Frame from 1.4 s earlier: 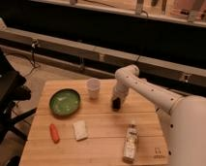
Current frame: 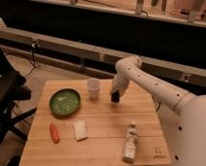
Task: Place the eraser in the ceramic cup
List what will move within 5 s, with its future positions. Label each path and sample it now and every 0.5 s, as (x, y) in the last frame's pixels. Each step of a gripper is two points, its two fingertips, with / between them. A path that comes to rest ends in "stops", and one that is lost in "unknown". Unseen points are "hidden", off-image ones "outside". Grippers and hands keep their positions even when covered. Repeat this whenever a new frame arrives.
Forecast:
black eraser: (115, 96) (114, 93) (113, 91) (112, 88) (110, 86) (108, 84) (106, 83) (104, 82) (102, 81) (100, 81) (99, 81)
robot's right gripper: (114, 96)/(113, 96) (114, 93)/(112, 93) (112, 91)/(111, 91) (110, 88)/(109, 88) (109, 87)/(107, 87) (106, 85)/(105, 85) (104, 84)/(103, 84) (102, 83)/(100, 83) (100, 83)/(99, 83) (98, 83)/(97, 83) (97, 82)/(96, 82)

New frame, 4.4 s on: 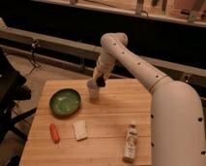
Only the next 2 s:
robot's right gripper: (99, 83)/(98, 83) (97, 82)/(96, 82) (97, 82)/(95, 82) (96, 83)/(94, 83) (100, 83)/(89, 83)

